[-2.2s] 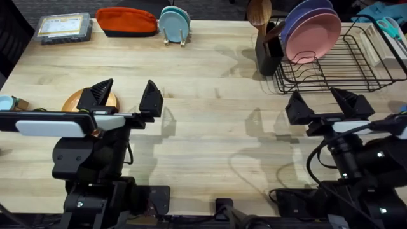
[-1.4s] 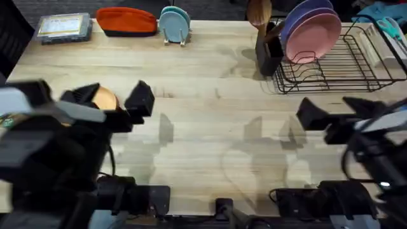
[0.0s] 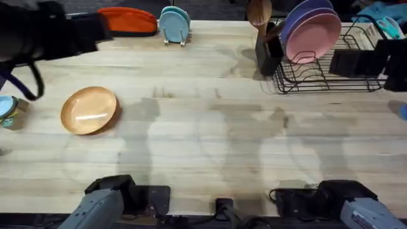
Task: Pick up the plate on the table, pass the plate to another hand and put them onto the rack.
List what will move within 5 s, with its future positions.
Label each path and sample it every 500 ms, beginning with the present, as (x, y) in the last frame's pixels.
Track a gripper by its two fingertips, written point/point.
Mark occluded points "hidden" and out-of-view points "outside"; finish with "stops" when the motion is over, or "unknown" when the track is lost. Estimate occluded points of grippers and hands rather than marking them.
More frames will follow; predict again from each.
orange plate: (89, 110) (89, 110) (89, 110) (89, 110) (89, 110) (80, 113) (82, 111) (94, 104) (104, 97) (101, 84) (109, 65)
robot's left gripper: (42, 43)/(93, 34) outside/(33, 72) outside/(31, 93) (28, 130)/(55, 104) (40, 133)/(67, 111) (47, 126)/(72, 106) (56, 123)/(78, 102) (65, 116)/(79, 103) (82, 103)/(82, 102) (78, 96)/(78, 96) (50, 54)/(50, 54)
robot's right gripper: (338, 56)/(385, 57) (331, 59)/(377, 60) (335, 55)/(383, 56) (344, 54)/(395, 55) (344, 54)/(396, 55) (344, 54)/(396, 55) (344, 54)/(396, 55) (339, 58)/(389, 59) (334, 61)/(382, 61) (336, 53)/(384, 53) (343, 32)/(393, 33)

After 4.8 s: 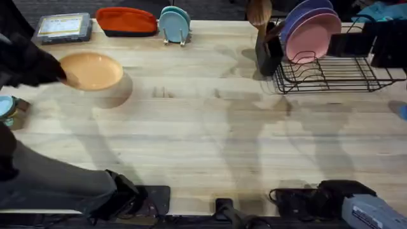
orange plate: (90, 71) (139, 56) (187, 42) (203, 39) (203, 39) (203, 39) (203, 40) (204, 45) (208, 55) (235, 61) (295, 61)
robot's left gripper: (60, 76)/(60, 76) (81, 34)/(81, 34) (155, 30)/(155, 30) (170, 29)/(170, 29) (170, 29)/(170, 29) (170, 29)/(170, 29) (170, 29)/(170, 29) (163, 34)/(179, 24) (158, 39)/(185, 19) (158, 37)/(185, 16) (150, 39)/(178, 21)
robot's right gripper: (339, 42)/(389, 42) (329, 20)/(375, 22) (314, 16)/(350, 25) (289, 11)/(311, 31) (237, 32)/(262, 44) (226, 28)/(252, 39) (229, 35)/(245, 41) (237, 38)/(237, 39) (237, 39)/(237, 39) (256, 50)/(256, 50) (331, 39)/(331, 39)

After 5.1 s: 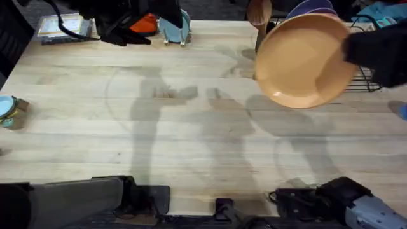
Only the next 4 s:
orange plate: (307, 60) (378, 50) (390, 36) (373, 25) (351, 24) (332, 25) (327, 33) (322, 42) (319, 48)
robot's right gripper: (350, 35)/(350, 35) outside outside outside outside outside (353, 0)/(353, 0) (344, 18)/(344, 18) (330, 37)/(343, 22)

